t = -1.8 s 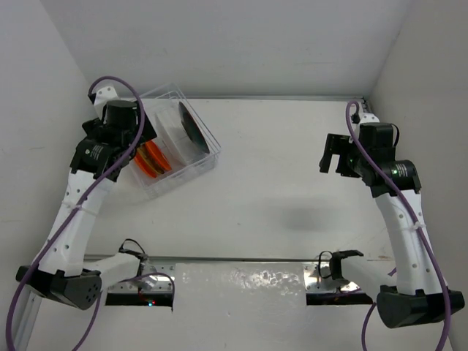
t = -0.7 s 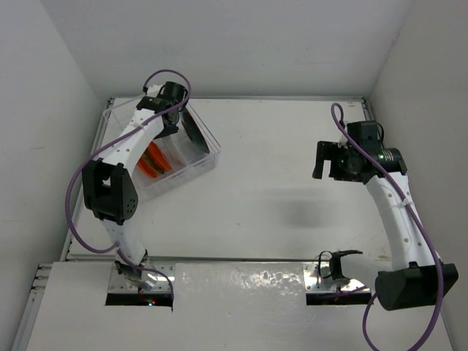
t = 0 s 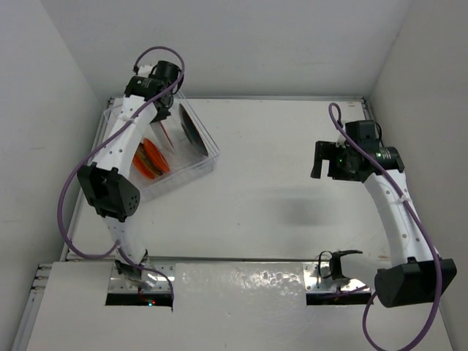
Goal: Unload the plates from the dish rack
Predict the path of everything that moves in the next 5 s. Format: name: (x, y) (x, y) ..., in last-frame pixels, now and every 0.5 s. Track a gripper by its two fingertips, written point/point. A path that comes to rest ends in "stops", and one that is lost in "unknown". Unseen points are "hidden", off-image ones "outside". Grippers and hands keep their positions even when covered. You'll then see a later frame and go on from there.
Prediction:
red and teal floral plate: (164, 131) (200, 123) (232, 116) (235, 114) (269, 122) (297, 133) (308, 139) stops
dark teal plate: (192, 130) (192, 130) (192, 130) (192, 130) (192, 130) (192, 130) (189, 133) (187, 131) (187, 126) (180, 109) (226, 127)
robot's left gripper: (149, 121)/(152, 120) (150, 100)/(153, 99) (212, 117)/(213, 116) (216, 111)/(218, 110) (190, 90)/(212, 77) (172, 111)/(198, 103) (181, 120)/(185, 119) (178, 119)/(181, 118) (173, 112)/(176, 111) (157, 106)/(159, 105) (200, 122)/(202, 121)
robot's right gripper: (313, 174)/(341, 177) (273, 121)/(289, 130) (253, 106)/(266, 111) (257, 117)/(258, 118) (287, 126)/(288, 127) (321, 145)/(321, 146) (322, 144)/(339, 161) (320, 145)/(340, 161) (312, 141)/(332, 157) (272, 124)/(288, 135) (248, 110)/(258, 117)

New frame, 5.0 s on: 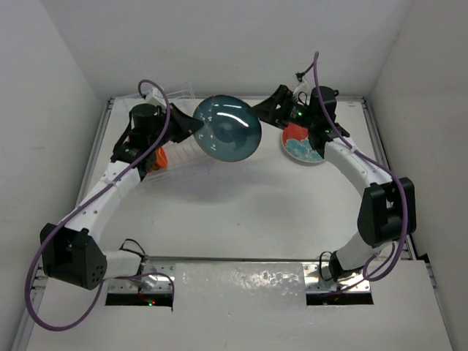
dark teal plate: (227, 128) (253, 135) (283, 139) (308, 139) stops
small orange plate: (155, 150) (155, 150) (155, 150) (155, 150) (155, 150) (155, 150) (155, 150) (151, 142) (180, 120) (215, 118) (238, 135)
robot's left gripper: (200, 122)/(202, 121) (205, 117)/(210, 113) (153, 109)/(179, 96) (140, 135)/(169, 125) (128, 144)/(157, 137) (132, 139)/(154, 133) (142, 141)/(152, 138) (146, 148)/(147, 148) (146, 117)/(148, 116) (210, 125)/(210, 125) (192, 129)/(213, 118)
robot's right gripper: (248, 110)/(258, 117) (251, 122)/(252, 122) (314, 144)/(315, 146) (316, 144)/(318, 148) (307, 143)/(325, 158) (304, 168)/(329, 176) (299, 180)/(324, 188) (296, 174)/(320, 182) (273, 152)/(293, 162) (243, 121)/(258, 127) (252, 136)/(253, 136)

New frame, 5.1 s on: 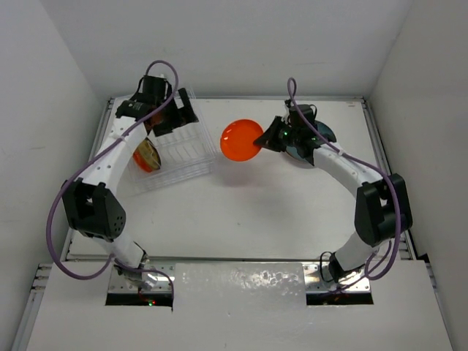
small orange plate: (242, 140) (247, 157) (251, 168) (251, 168) (251, 168) (251, 168) (251, 168) (251, 168) (261, 171) stops
yellow patterned plate: (148, 152) (148, 152) (148, 152) (148, 152) (165, 127) (195, 121) (235, 137) (253, 149) (259, 164) (263, 170) (263, 170)
robot's left gripper: (172, 131)/(197, 120) (127, 148)/(151, 140) (137, 153)/(147, 151) (138, 153)/(140, 152) (128, 125)/(130, 125) (193, 136)/(194, 135) (203, 142)/(215, 133) (127, 144)/(155, 134) (108, 157)/(135, 147) (125, 158)/(137, 155) (128, 152)/(130, 152)
robot's right gripper: (256, 142)/(256, 142) (259, 163)/(275, 170) (276, 165)/(299, 171) (276, 165)/(299, 171) (271, 154)/(294, 162) (238, 124)/(253, 132) (240, 133)/(241, 133) (263, 149)/(264, 149) (256, 166)/(277, 170) (272, 166)/(297, 166) (274, 168)/(299, 166)

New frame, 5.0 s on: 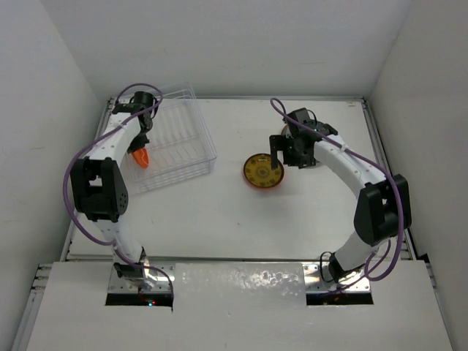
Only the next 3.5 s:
small orange plate: (138, 150) (154, 108) (206, 118) (241, 131) (260, 162) (264, 171) stops
robot's left gripper: (128, 152)/(130, 152) (137, 119)/(139, 118) (210, 137)/(211, 136) (203, 144)/(221, 131) (153, 139)/(181, 131) (136, 148)/(167, 141) (126, 180)/(155, 170) (124, 178)/(153, 167)
robot's right gripper: (274, 168)/(299, 166) (242, 142)/(260, 147) (234, 121)/(250, 127) (247, 138)/(247, 138) (277, 165)/(284, 169) (291, 167)/(318, 167) (337, 178)/(371, 181) (345, 197)/(379, 200)

